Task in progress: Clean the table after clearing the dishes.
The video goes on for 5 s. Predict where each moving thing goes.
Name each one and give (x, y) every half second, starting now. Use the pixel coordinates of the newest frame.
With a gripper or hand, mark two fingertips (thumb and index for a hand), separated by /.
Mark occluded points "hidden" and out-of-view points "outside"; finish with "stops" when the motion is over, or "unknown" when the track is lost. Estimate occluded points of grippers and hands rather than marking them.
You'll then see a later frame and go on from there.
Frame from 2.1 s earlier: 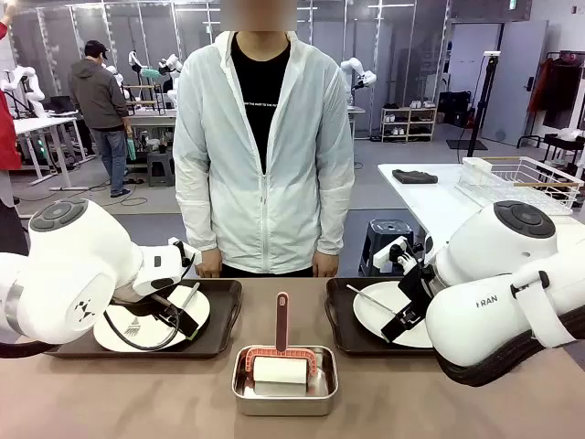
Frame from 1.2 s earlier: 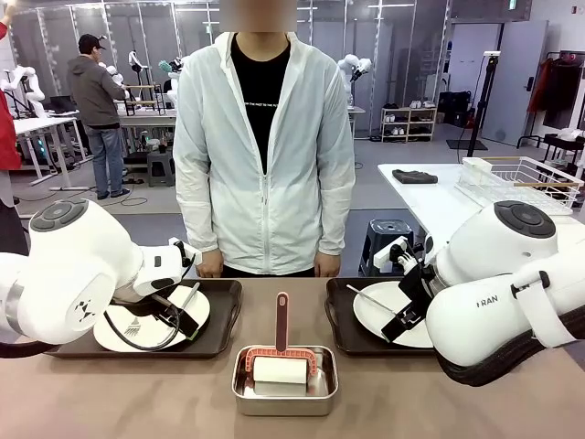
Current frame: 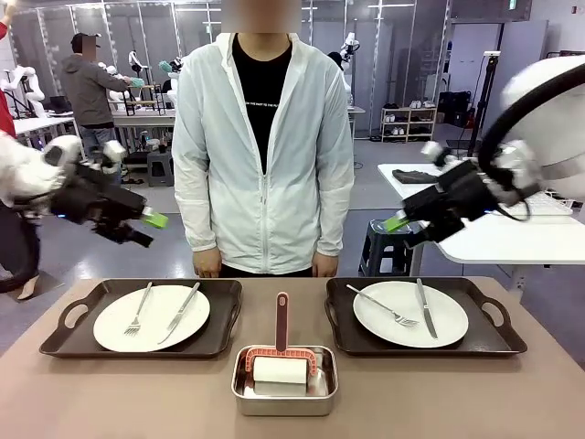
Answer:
dark brown tray: (146, 317) (146, 317) (146, 317) (146, 317) (147, 317) (160, 307) (234, 259) (363, 207) (406, 196) (425, 199) (436, 198)
white plate: (152, 318) (152, 318) (152, 318) (152, 318) (152, 318) (165, 307) (235, 256) (362, 204) (402, 194) (419, 198) (431, 196)
silver fork: (139, 311) (139, 311) (139, 311) (139, 311) (139, 311) (150, 300) (220, 253) (358, 206) (398, 195) (415, 198) (428, 198)
silver knife: (180, 313) (180, 313) (180, 313) (180, 313) (180, 312) (190, 302) (251, 253) (364, 200) (398, 190) (413, 194) (428, 193)
hand on the left: (216, 277)/(209, 283) (216, 277)/(209, 283) (211, 276)/(204, 280) (154, 273)/(144, 279) (98, 275)/(85, 282) (103, 287)/(89, 291) (163, 251)/(150, 256) (316, 215)/(307, 222) (397, 206)/(391, 214) (429, 209)/(423, 218) (437, 206)/(432, 215)
hand on the right: (315, 275)/(321, 282) (315, 275)/(321, 282) (308, 276)/(315, 283) (277, 274)/(285, 287) (246, 275)/(254, 291) (242, 279)/(251, 285) (282, 234)/(293, 237) (354, 185)/(364, 186) (364, 180)/(372, 180) outside outside
robot's left gripper: (164, 226)/(153, 242) (58, 221)/(62, 250) outside outside outside outside outside outside (26, 209)/(35, 234) (158, 242)/(164, 240) (202, 305)/(208, 288)
robot's right gripper: (407, 245)/(389, 228) (510, 247)/(515, 208) outside outside stops

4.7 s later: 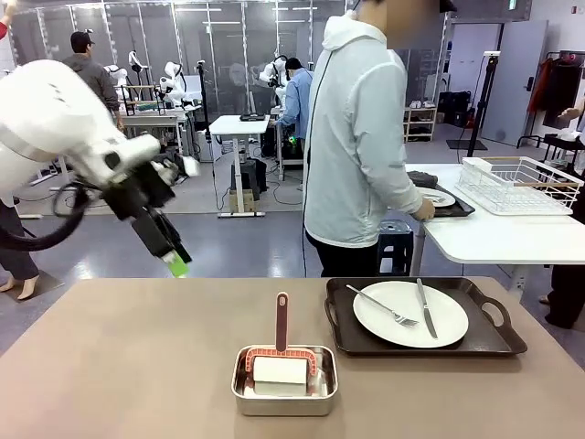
white plate: (424, 198) (436, 196) stops
silver fork: (420, 198) (433, 198) (433, 198) (433, 198) (432, 196) (439, 168) (442, 153) (436, 154) (428, 151) (418, 155) (444, 145)
silver knife: (420, 194) (432, 193) stops
pink lint roller: (281, 349) (281, 349) (281, 349) (281, 349) (281, 349) (281, 349) (281, 349) (281, 349) (281, 349) (282, 333) (261, 269)
dark grey cloth: (415, 177) (415, 177) (415, 177) (414, 177) (412, 169) (426, 159) (437, 160) (431, 159) (420, 153) (415, 157) hidden
hand on the left: (433, 209)/(428, 218) (440, 204)/(435, 213) (435, 198)/(430, 204) (433, 195)/(427, 198) (438, 194)/(431, 198) (443, 166)/(437, 173) (440, 153)/(435, 162) (438, 153)/(434, 161) (440, 149)/(436, 156) (425, 150)/(421, 156) (447, 144)/(443, 152)
robot's left gripper: (184, 275)/(190, 264) (202, 309)/(209, 291) (200, 302)/(207, 285) (234, 311)/(243, 292) (263, 314)/(269, 295) (277, 322)/(283, 305) (281, 328)/(285, 319) (285, 328)/(287, 324) (283, 328)/(285, 325) (284, 312)/(284, 309) (259, 247)/(254, 246)

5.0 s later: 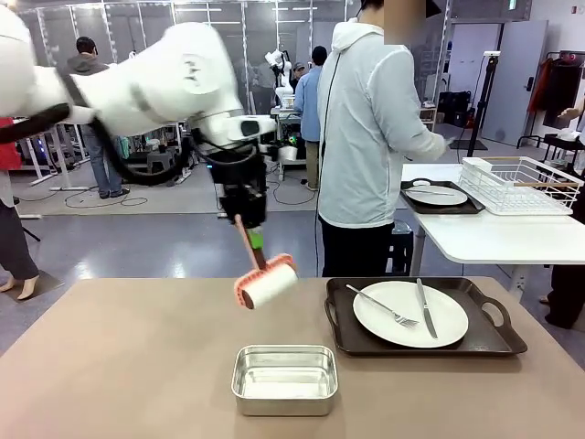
silver fork: (444, 145) (481, 159) (481, 166) stops
silver knife: (432, 193) (432, 193) (432, 193) (430, 183) (431, 167) (434, 154) (432, 149) (435, 145) (472, 135) (489, 158) (487, 160)
pink lint roller: (261, 269) (216, 280) (218, 282) (218, 293) (215, 309) (200, 318) (157, 320) (104, 321) (79, 317) (60, 308) (57, 299)
dark grey cloth: hidden hidden hidden hidden (432, 165) (436, 157) (436, 153) (432, 154) hidden hidden hidden
hand on the left: (447, 144)/(443, 152) (487, 154)/(482, 159) (442, 181)/(435, 185) (432, 180)/(424, 187) (430, 164)/(425, 173) (429, 152)/(425, 161) (428, 147)/(425, 156) (432, 144)/(429, 154) (471, 140)/(468, 149) (493, 155)/(487, 163) (469, 177)/(462, 184)
robot's left gripper: (259, 247)/(254, 246) (211, 260)/(203, 261) (212, 262)/(204, 263) (209, 274)/(203, 278) (204, 294)/(198, 299) (191, 304)/(186, 309) (142, 307)/(138, 312) (90, 304)/(84, 309) (69, 299)/(61, 303) (52, 290)/(43, 292) (49, 259)/(39, 260)

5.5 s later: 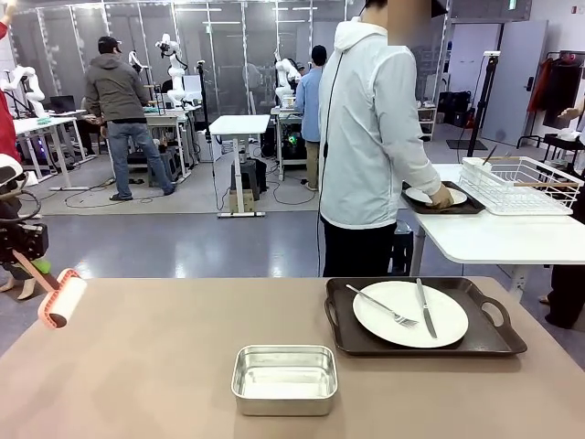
white plate: (436, 196) (433, 182) (442, 166) (456, 159) (456, 155) (450, 154) (479, 139) (532, 129) (539, 153) (540, 169) (543, 169)
pink lint roller: (54, 289) (65, 288) (117, 298) (202, 321) (260, 328) (275, 332) (275, 342) (277, 348) stops
dark grey cloth: hidden (424, 177) (442, 157) (448, 151) (452, 147) (454, 144) (438, 150) (420, 159) hidden hidden (412, 161)
hand on the left: (445, 198)/(436, 206) (440, 180)/(433, 188) (439, 161)/(434, 170) (441, 158)/(435, 167) (440, 155)/(435, 165) (439, 154)/(433, 163) (471, 143)/(465, 152) (534, 128)/(530, 140) (550, 140)/(551, 148) (556, 149)/(563, 151) (481, 182)/(479, 188)
hand on the right: outside outside (430, 158)/(437, 156) outside outside (437, 145)/(444, 141) outside outside outside outside outside
robot's left gripper: (46, 268)/(36, 270) (47, 268)/(38, 269) (118, 268)/(112, 264) (199, 303)/(199, 294) (271, 310)/(275, 301) (279, 311)/(281, 304) (278, 324)/(280, 317) (281, 333)/(282, 327) (281, 333)/(283, 311) (283, 321)/(286, 295) (282, 319)/(286, 292)

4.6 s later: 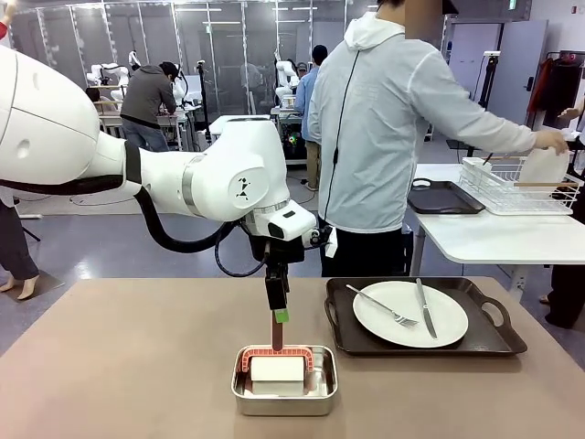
dark grey cloth: hidden (412, 161) (414, 173) (413, 175) (413, 175) (413, 175) (413, 175) (413, 175) (413, 175) (413, 175) hidden
hand on the left: (558, 148)/(567, 149) (462, 190)/(457, 198) (382, 230)/(372, 237) (389, 228)/(378, 232) (377, 229)/(367, 234) (355, 233)/(347, 239) (276, 252)/(270, 259) (242, 260)/(238, 267) (251, 267)/(246, 274) (275, 263)/(273, 272) (295, 264)/(295, 276)
hand on the right: outside outside (401, 166)/(408, 169) outside outside (378, 216)/(383, 220) (354, 241)/(357, 247) (342, 258)/(344, 265) (351, 270)/(355, 276) (375, 267)/(383, 273) (417, 259)/(427, 264)
robot's left gripper: (283, 320)/(286, 293) (282, 320)/(286, 293) (283, 320)/(286, 293) (283, 320)/(286, 293) (270, 271)/(265, 259) (126, 181)/(130, 206) outside/(11, 252) outside/(5, 288) stops

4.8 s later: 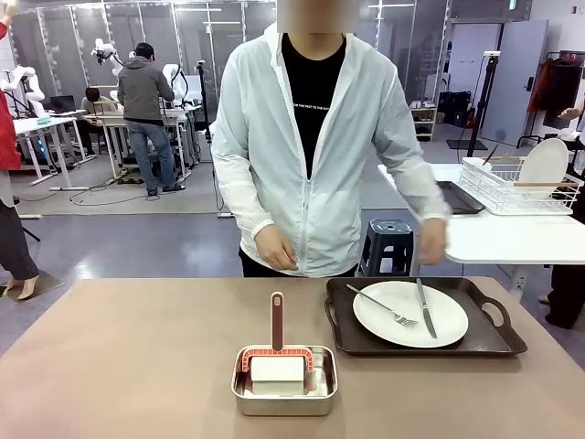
dark brown tray: (421, 316) (400, 306) (379, 296) (370, 252) (401, 206) (419, 191) (429, 193) (437, 196) stops
white plate: (410, 315) (393, 304) (375, 294) (369, 250) (399, 202) (417, 187) (426, 190) (435, 194) stops
silver fork: (384, 306) (367, 299) (350, 292) (349, 251) (385, 205) (405, 190) (416, 192) (425, 196) stops
silver knife: (426, 309) (406, 297) (386, 285) (372, 243) (395, 199) (411, 185) (421, 187) (430, 191) stops
hand on the left: (294, 258)/(295, 270) (296, 274)/(295, 284) (298, 290)/(294, 299) (308, 256)/(299, 265) (366, 214)/(358, 222) (408, 198)/(401, 206) (426, 199)/(420, 208) (435, 202)/(429, 212) outside outside outside
hand on the right: (420, 258)/(430, 265) (412, 260)/(422, 263) (403, 262)/(415, 260) (372, 224)/(381, 222) (377, 188)/(386, 187) (384, 172)/(391, 172) outside outside outside outside outside
robot's right gripper: outside outside outside outside outside outside (582, 261)/(583, 225) (452, 219)/(432, 209) (380, 262)/(362, 268) (374, 272)/(355, 278) (367, 273)/(351, 281)

